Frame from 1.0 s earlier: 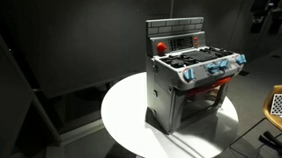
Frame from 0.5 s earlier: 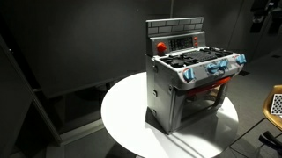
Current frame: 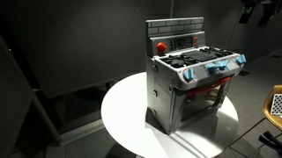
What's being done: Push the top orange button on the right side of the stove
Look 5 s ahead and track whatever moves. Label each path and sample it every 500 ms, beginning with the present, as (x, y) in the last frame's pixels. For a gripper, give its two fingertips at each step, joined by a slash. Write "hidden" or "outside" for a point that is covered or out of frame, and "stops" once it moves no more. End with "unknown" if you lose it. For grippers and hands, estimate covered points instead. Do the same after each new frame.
black robot gripper: (242, 23)/(262, 26) (223, 19)/(243, 23) (214, 25)/(234, 27) (206, 33)/(226, 33) (203, 36)/(222, 35) (201, 37)/(219, 37) (199, 38)/(217, 38) (197, 39)/(215, 39) (197, 39)/(215, 39) (200, 40)/(218, 39) (208, 40)/(227, 38)

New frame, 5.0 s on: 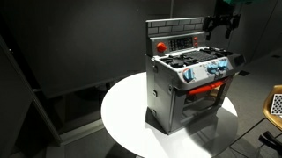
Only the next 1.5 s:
black robot gripper: (208, 40)/(227, 38) (223, 32)/(241, 30) (245, 18)/(262, 16) (267, 13)/(280, 11)

